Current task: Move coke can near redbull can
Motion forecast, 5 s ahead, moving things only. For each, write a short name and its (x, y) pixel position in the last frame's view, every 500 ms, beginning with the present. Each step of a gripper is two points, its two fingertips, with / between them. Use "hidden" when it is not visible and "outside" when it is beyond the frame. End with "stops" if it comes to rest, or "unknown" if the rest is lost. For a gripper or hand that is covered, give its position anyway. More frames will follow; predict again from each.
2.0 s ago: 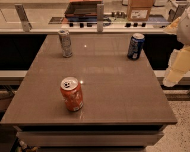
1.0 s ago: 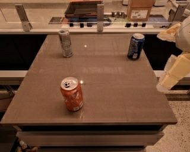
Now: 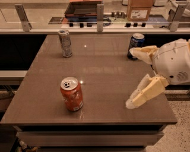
robot gripper: (128, 106)/(130, 50) (109, 109)/(117, 55) (90, 110)/(110, 57) (79, 109)/(99, 59) (72, 109)/(90, 61) (68, 110)/(85, 63) (67, 111)/(83, 64) (67, 111)/(81, 67) (66, 107)/(78, 70) (64, 97)/(73, 76) (63, 97)/(72, 76)

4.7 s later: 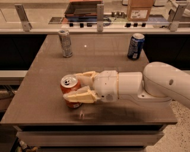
red coke can: (71, 91) (70, 92) (70, 90) (72, 83) (73, 71) (75, 62) (78, 54) (81, 48) (85, 46) (84, 46) (83, 46)
robot gripper: (64, 96)/(73, 76) (63, 97)/(72, 76) (63, 94)/(72, 74) (64, 86)/(74, 68) (64, 71)/(76, 57) (67, 62)/(78, 50) (69, 53)/(80, 43) (72, 46)/(84, 37) (77, 45)/(87, 36) (77, 44)/(87, 36) (76, 44)/(85, 36)

